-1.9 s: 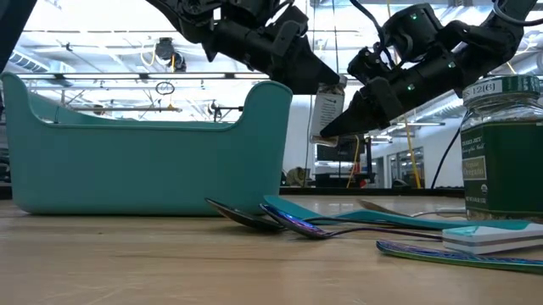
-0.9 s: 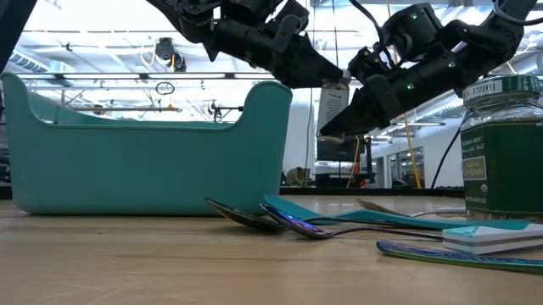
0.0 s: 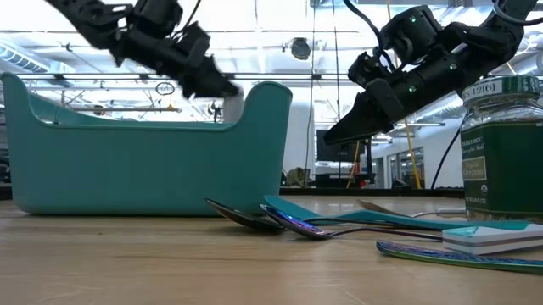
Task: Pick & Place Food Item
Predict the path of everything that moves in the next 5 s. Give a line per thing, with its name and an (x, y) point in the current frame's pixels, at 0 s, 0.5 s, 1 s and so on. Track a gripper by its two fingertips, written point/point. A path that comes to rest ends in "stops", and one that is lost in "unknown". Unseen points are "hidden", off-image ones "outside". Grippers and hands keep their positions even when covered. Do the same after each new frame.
robot's left gripper: (234, 96)/(239, 90) (211, 131)/(218, 128) (204, 136)/(211, 134) (199, 144)/(208, 144) (198, 145)/(208, 145) (199, 140)/(211, 138) (198, 119)/(209, 114) (194, 104)/(205, 97) stops

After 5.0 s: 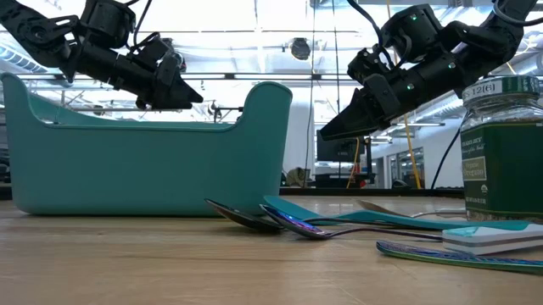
green-labeled oregano jar: (507, 152) (507, 152) (507, 152) (507, 152) (507, 152) (507, 152) (507, 152) (507, 152) (507, 152) (497, 148) (429, 112)
robot's right gripper: (322, 132)/(324, 138) (314, 116)/(318, 125) (313, 114)/(317, 122) (313, 113)/(317, 122) (312, 112)/(316, 122) (312, 94)/(313, 112) (377, 32)/(352, 63) (517, 19)/(460, 60) (529, 54)/(464, 92) (520, 71)/(461, 105) (491, 81)/(459, 103)

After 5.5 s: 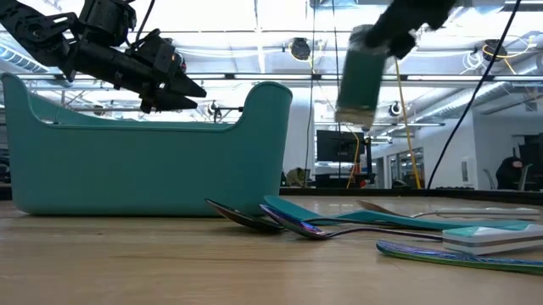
green-labeled oregano jar: (361, 77) (341, 132) (335, 170) (336, 172) (338, 169) (338, 169) (338, 169) (326, 142) (314, 122) (309, 120) (309, 120)
robot's left gripper: (199, 105)/(208, 93) (199, 106)/(207, 97) (198, 107)/(207, 97) (198, 107)/(207, 97) (198, 108)/(206, 99) (197, 110)/(206, 100) (197, 110)/(206, 100) (199, 104)/(210, 91) (252, 76)/(256, 64) (308, 90)/(309, 81) (308, 96)/(311, 87)
robot's right gripper: (367, 42)/(360, 59) (338, 117)/(339, 120) (335, 151)/(335, 151) (334, 136)/(334, 136) (366, 136)/(366, 137) (367, 168)/(369, 171) (336, 186)/(340, 185) (325, 159)/(329, 162) (303, 129)/(305, 132) (304, 130)/(306, 133) (302, 127)/(304, 129)

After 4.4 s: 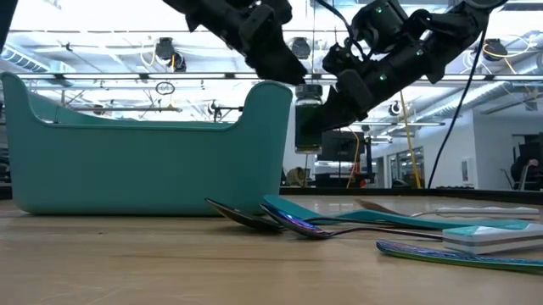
green-labeled oregano jar: (309, 119) (310, 122) (308, 111) (271, 117) (227, 129) (200, 136) hidden hidden hidden hidden hidden
teal plastic basket: (147, 154) (147, 154) (147, 154) (147, 154) (147, 154) (147, 154) (147, 155) (121, 150) (55, 137) (42, 134) (42, 134)
robot's left gripper: (304, 84)/(305, 75) (309, 94)/(312, 85) (308, 97)/(311, 89) (307, 77)/(309, 69) (235, 85)/(239, 78) (193, 137)/(198, 132) (184, 150)/(189, 148) (182, 148)/(195, 142) (194, 132)/(204, 123) (170, 88)/(173, 75) (38, 102)/outside
robot's right gripper: (303, 129)/(306, 132) (303, 129)/(305, 131) (301, 118)/(303, 121) (304, 115)/(306, 121) (327, 83)/(327, 99) stops

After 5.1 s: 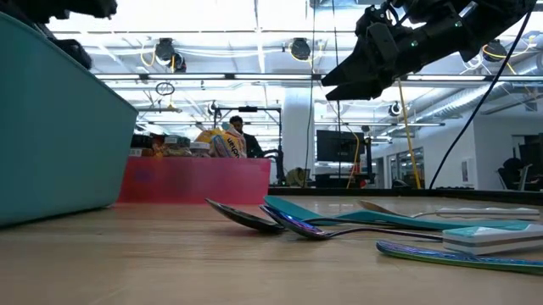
teal plastic basket: (42, 134) (55, 130) (115, 127) (121, 128) (124, 128) (112, 130) (99, 132) (144, 132) (134, 150) (153, 152) (166, 142)
robot's left gripper: (30, 101)/outside (129, 124)/(66, 93) (205, 120)/(198, 113) (150, 95)/(145, 87) (89, 119)/(86, 122) (32, 126)/(32, 126) (11, 113)/(13, 114) (24, 107)/(25, 107) outside (16, 123)/(17, 123) (41, 120)/(43, 120)
robot's right gripper: (323, 82)/(327, 97) (322, 80)/(326, 95) (322, 81)/(327, 96) (322, 81)/(327, 97) (323, 75)/(326, 92) (323, 75)/(326, 92) (322, 71)/(325, 89) (315, 48)/(319, 70) (319, 37)/(319, 64) (330, 8)/(321, 47) (338, 3)/(325, 44)

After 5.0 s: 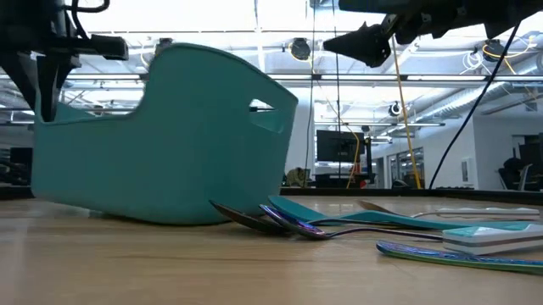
teal plastic basket: (166, 142) (157, 130) (158, 129) (158, 129) (171, 138) (184, 146) (197, 154) (206, 154) (206, 154) (205, 153) (200, 145)
iridescent purple spoon: (350, 229) (350, 229) (350, 229) (350, 229) (351, 229) (353, 229) (355, 230) (355, 230) (355, 230) (356, 229) (363, 226)
teal plastic utensil: (395, 217) (395, 217) (397, 218) (398, 218) (405, 217) (413, 217) (419, 217) (419, 217) (419, 217) (420, 217) (427, 215)
robot's left gripper: (41, 120)/(43, 120) (50, 118)/(78, 118) (97, 41)/(124, 23) outside (11, 204)/(5, 206) (124, 190)/(123, 191) (190, 175)/(190, 175) (182, 99)/(182, 99) (110, 51)/(111, 46) (84, 106)/(102, 99) (80, 121)/(82, 120)
robot's right gripper: (338, 3)/(325, 44) (338, 3)/(325, 44) (339, 5)/(325, 46) outside/(323, 38) outside/(326, 35) outside/(327, 30) stops

